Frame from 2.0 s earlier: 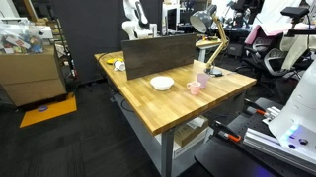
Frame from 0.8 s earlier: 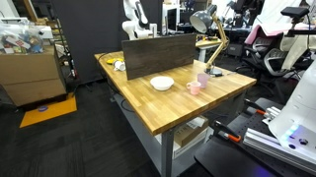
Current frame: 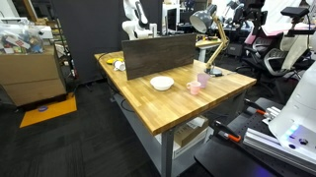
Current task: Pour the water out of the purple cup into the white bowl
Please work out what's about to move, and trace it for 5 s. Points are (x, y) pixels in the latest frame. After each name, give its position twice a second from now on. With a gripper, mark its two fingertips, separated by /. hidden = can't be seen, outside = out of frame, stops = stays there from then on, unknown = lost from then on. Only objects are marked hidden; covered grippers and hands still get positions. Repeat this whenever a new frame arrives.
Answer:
gripper: (254, 35)/(238, 34) (246, 42)/(230, 38) (236, 47)/(218, 44) (235, 47)/(218, 44) (233, 61)/(218, 57) (231, 62)/(217, 58) (225, 66)/(211, 63) (220, 70)/(208, 67) (218, 73)/(206, 70) (213, 76)/(201, 73) (212, 78)/(201, 76)

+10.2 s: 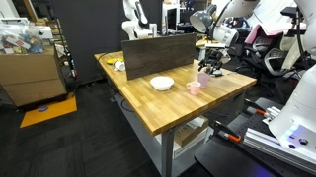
purple cup: (203, 80) (204, 80) (204, 81) (204, 81) (204, 81) (204, 81) (203, 80) (202, 78) (199, 76) (194, 72) (189, 70)
gripper: (211, 74)/(200, 71) (213, 72)/(201, 69) (213, 75)/(201, 72) (213, 79)/(201, 76) (212, 80)/(201, 78) (212, 81)/(200, 79) (207, 81)/(196, 79) (205, 81)/(197, 80) (206, 77)/(198, 75) (200, 74)/(192, 73) (191, 72)/(183, 71)

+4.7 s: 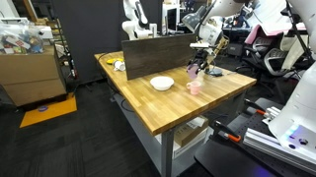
purple cup: (193, 71) (188, 69) (187, 68) (182, 67) (178, 66) (176, 66) (173, 65) (170, 65) (169, 66) (168, 67) (167, 68)
gripper: (196, 74)/(188, 72) (191, 72)/(183, 70) (191, 71)/(184, 69) (186, 69)/(178, 67) (181, 68)/(173, 66) (180, 69)/(172, 67) (179, 69)/(171, 67) (174, 69)/(165, 67) (175, 71)/(166, 69) (172, 70)/(164, 69) (173, 72)/(164, 71)

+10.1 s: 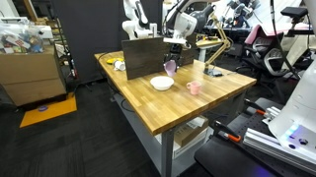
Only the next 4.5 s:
purple cup: (170, 68) (182, 68) (183, 67) (182, 70) (182, 74) (182, 76) stops
gripper: (175, 72)/(166, 70) (185, 71)/(177, 68) (184, 69)/(178, 66) (183, 73)/(178, 70) (183, 77)/(178, 73) (183, 78)/(178, 75) (184, 77)/(178, 73) (186, 72)/(179, 67) (210, 68)/(200, 63) (243, 69)/(229, 64)

